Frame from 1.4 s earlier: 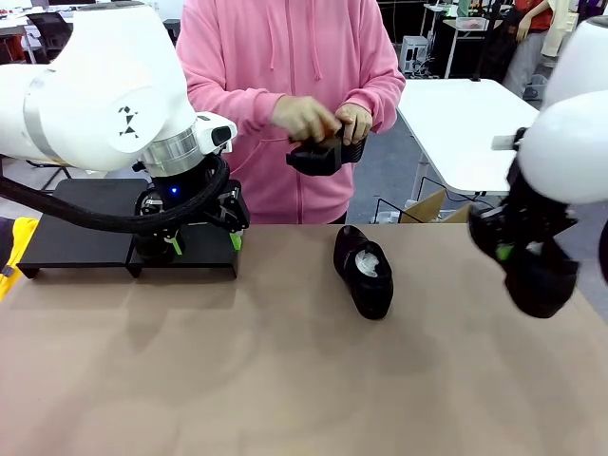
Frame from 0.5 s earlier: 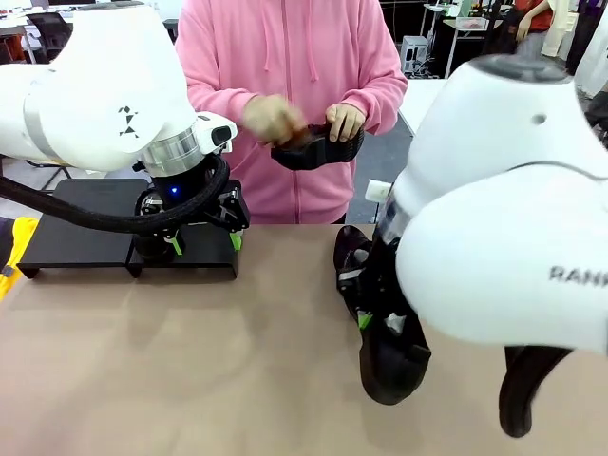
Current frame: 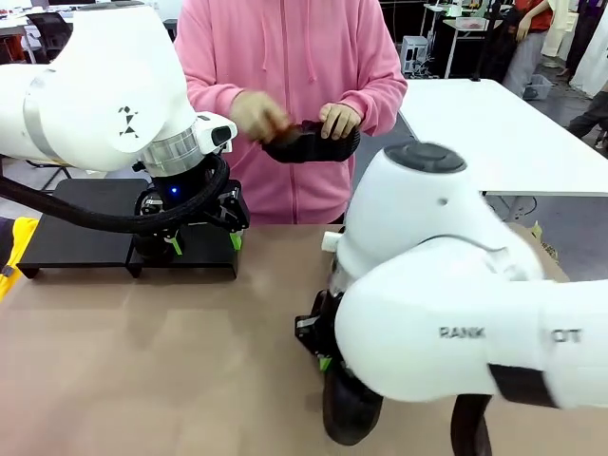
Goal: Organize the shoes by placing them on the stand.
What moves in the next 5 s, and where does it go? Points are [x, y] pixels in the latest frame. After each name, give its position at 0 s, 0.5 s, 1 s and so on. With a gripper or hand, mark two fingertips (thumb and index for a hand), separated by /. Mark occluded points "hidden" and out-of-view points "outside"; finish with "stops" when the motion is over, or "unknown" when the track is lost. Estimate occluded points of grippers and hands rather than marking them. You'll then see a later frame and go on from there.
black leather shoe: [348, 371] [339, 376] [331, 380] stops
black leather shoe: [312, 142] [315, 128] [319, 114] [331, 111] [341, 114] [343, 115] [338, 110] [343, 111] [349, 113] [342, 115] [342, 116]
brown wooden shoe brush: [279, 131] [286, 119] [292, 107] [304, 100] [309, 99] [308, 99] [306, 96] [304, 98] [302, 101] [302, 99] [300, 106]
hand on the left: [277, 114]/[287, 125] [283, 103]/[291, 112] [288, 93]/[296, 98] [303, 84]/[313, 85] [311, 82]/[322, 82] [309, 81]/[320, 82] [304, 77]/[316, 78] [302, 80]/[313, 82] [299, 83]/[310, 85] [308, 78]/[318, 82] [311, 86]/[323, 89]
hand on the right: [322, 114]/[324, 137] [329, 109]/[324, 133] [336, 105]/[325, 130] [348, 105]/[329, 135] [357, 108]/[335, 139] [360, 109]/[340, 139] [360, 107]/[340, 137] [363, 103]/[331, 129] [366, 98]/[321, 121] [366, 101]/[319, 128] [367, 107]/[327, 139]
robot's left gripper: [236, 246]/[185, 249] [236, 246]/[185, 249] [236, 246]/[185, 249] [236, 246]/[185, 249] [236, 246]/[185, 249] [253, 260]/[200, 265] [286, 290]/[229, 311] [320, 363]/[257, 371] [322, 386]/[262, 394] [321, 407]/[268, 410] [322, 408]/[299, 409]
robot's right gripper: [331, 361]/[328, 361] [314, 388]/[301, 387] [322, 356]/[281, 347] [334, 351]/[276, 341] [333, 354]/[276, 343] [359, 337]/[301, 318] [473, 314]/[417, 282] [470, 317]/[413, 285] stops

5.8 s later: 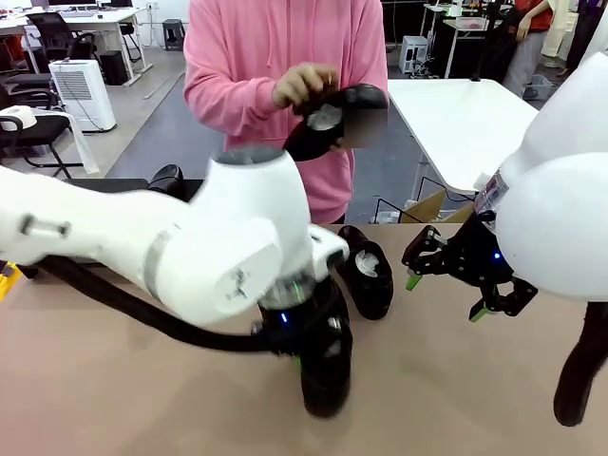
black leather shoe: [325, 346] [251, 239] [208, 199] [195, 189] [202, 195] [205, 201] [205, 207] [205, 214] stops
black leather shoe: [335, 121] [342, 118] [347, 115] [356, 107] [375, 117] [375, 126] [364, 135] [352, 144] [356, 149] [409, 208] [413, 234]
brown wooden shoe brush: [316, 95] [321, 93] [324, 101] [327, 112] [311, 109] [293, 113] [273, 122] [253, 130] [257, 134] [270, 138] [275, 141]
hand on the left: [326, 73]/[335, 76] [330, 71]/[342, 71] [331, 80]/[343, 80] [318, 95]/[330, 95] [309, 94]/[319, 99] [294, 99]/[302, 107] [275, 107]/[280, 118] [256, 116]/[258, 129] [261, 121]/[265, 134] [273, 123]/[275, 139] [279, 127]/[280, 142]
hand on the right: [361, 114]/[332, 148] [372, 107]/[340, 145] [376, 109]/[342, 142] [373, 115]/[334, 135] [377, 118]/[352, 138] [374, 120]/[357, 140] [367, 123]/[353, 140] [359, 126]/[350, 140] [360, 130]/[361, 145] [399, 182]/[430, 204] [408, 206]/[436, 227]
robot's left gripper: [309, 368]/[307, 368] [230, 263]/[228, 263] [184, 222]/[182, 222] [176, 209]/[174, 209] [185, 215]/[183, 215] [188, 222]/[186, 222] [197, 218]/[173, 217] [209, 207]/[176, 206] [207, 212]/[174, 211] [212, 215]/[179, 215] [218, 231]/[179, 230]
robot's right gripper: [469, 315]/[413, 284] [470, 315]/[413, 284] [470, 315]/[413, 284] [470, 315]/[413, 284] [470, 315]/[413, 284] [470, 315]/[413, 284] [470, 315]/[413, 284] [470, 315]/[413, 284] [470, 315]/[413, 284] [470, 315]/[413, 283] [496, 338]/[424, 306]

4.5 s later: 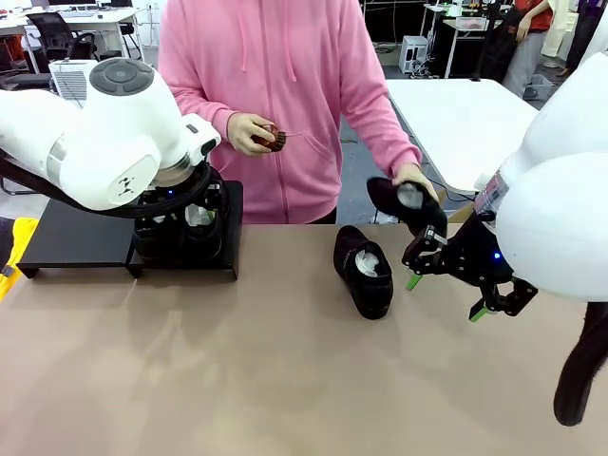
black leather shoe: [409, 208] [413, 234] [417, 260] [419, 270] stops
brown wooden shoe brush: [270, 138] [275, 141] [280, 143] [275, 146] [265, 149] [266, 150] [261, 156] [264, 153] [265, 154] stops
hand on the left: [273, 123]/[275, 139] [279, 127]/[280, 142] [285, 130]/[286, 146] [279, 133]/[281, 149] [268, 136]/[270, 153] [264, 139]/[270, 158] [253, 151]/[262, 174] [255, 149]/[270, 172] [256, 150]/[273, 172] [256, 154]/[269, 179] [262, 148]/[269, 177]
hand on the right: [399, 182]/[430, 204] [408, 206]/[436, 227] [416, 229]/[441, 250] [400, 226]/[419, 245] [333, 203]/[337, 212] [336, 207]/[340, 215] [346, 213]/[351, 223] [347, 214]/[353, 224] [346, 215]/[353, 225] stops
robot's left gripper: [212, 215]/[179, 215] [218, 231]/[179, 230] [212, 245]/[173, 246] stops
robot's right gripper: [470, 315]/[413, 283] [496, 338]/[424, 306] [535, 392]/[449, 362] [533, 389]/[448, 360] [487, 317]/[422, 313] [448, 279]/[397, 281] [435, 260]/[388, 260] [423, 259]/[393, 260] [422, 260]/[391, 260] [418, 258]/[388, 259] [404, 260]/[377, 261]

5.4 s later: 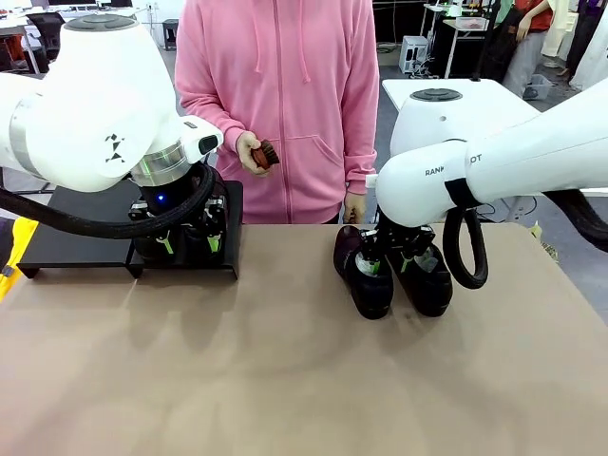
dark leather shoe: [364, 272] [364, 272] [361, 271] [343, 287] [323, 368] [333, 380] stops
robot's left gripper: [214, 247]/[175, 247] [214, 247]/[175, 247] [214, 247]/[175, 247] [214, 247]/[175, 247] [214, 247]/[175, 247] [214, 247]/[175, 247] [214, 247]/[175, 247] [214, 247]/[175, 247] [214, 247]/[175, 247] [295, 277]/[253, 279] [346, 284]/[302, 291]
robot's right gripper: [401, 268]/[376, 268] [391, 272]/[385, 272] [385, 267]/[384, 267] [362, 289]/[360, 289] [345, 362]/[343, 362] [354, 371]/[330, 368] [375, 346]/[325, 337] [373, 355]/[318, 346] [375, 354]/[319, 345] [466, 296]/[411, 272] [540, 288]/[487, 255]

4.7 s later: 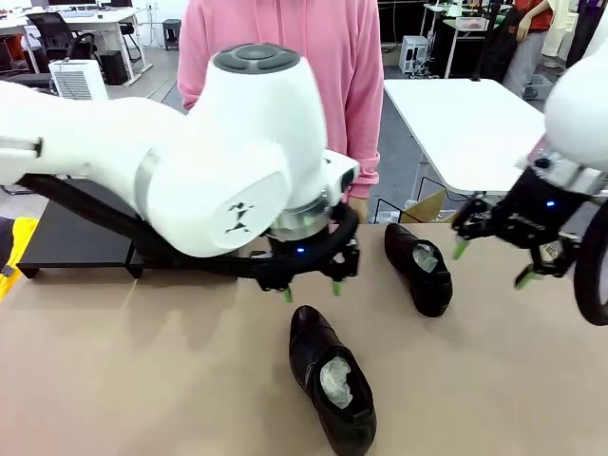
dark leather shoe: [333, 380] [333, 380] [333, 380] [333, 380] [333, 380] [333, 380] [332, 380] [315, 347] [227, 246] [85, 147] [24, 173]
robot's left gripper: [333, 289]/[289, 295] [346, 287]/[302, 293] [351, 310]/[311, 328] [389, 344]/[355, 366] [380, 358]/[346, 381] [374, 375]/[347, 390] [359, 382]/[356, 383] [357, 372]/[356, 373] [251, 214]/[248, 214] [98, 135]/[95, 135] [33, 169]/[30, 169]
robot's right gripper: [509, 285]/[454, 257] [542, 294]/[490, 260] stops

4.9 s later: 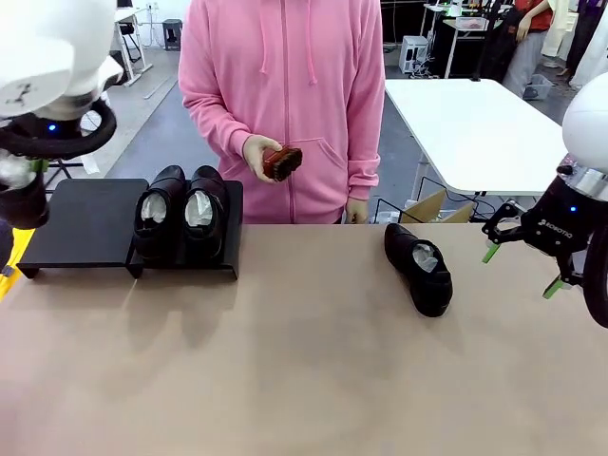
dark leather shoe: [25, 171] [24, 180] [26, 190] [40, 195] [54, 199] [47, 208] [47, 211] [54, 214] stops
robot's left gripper: [41, 165]/[38, 165] [33, 187]/[30, 186] [38, 187]/[35, 187] [70, 199]/[68, 198] [69, 202]/[67, 201] [58, 211]/[56, 210] [56, 213]/[54, 213] [66, 215]/[50, 213] [70, 198]/[38, 194] [71, 202]/[39, 199] [74, 201]/[42, 197]

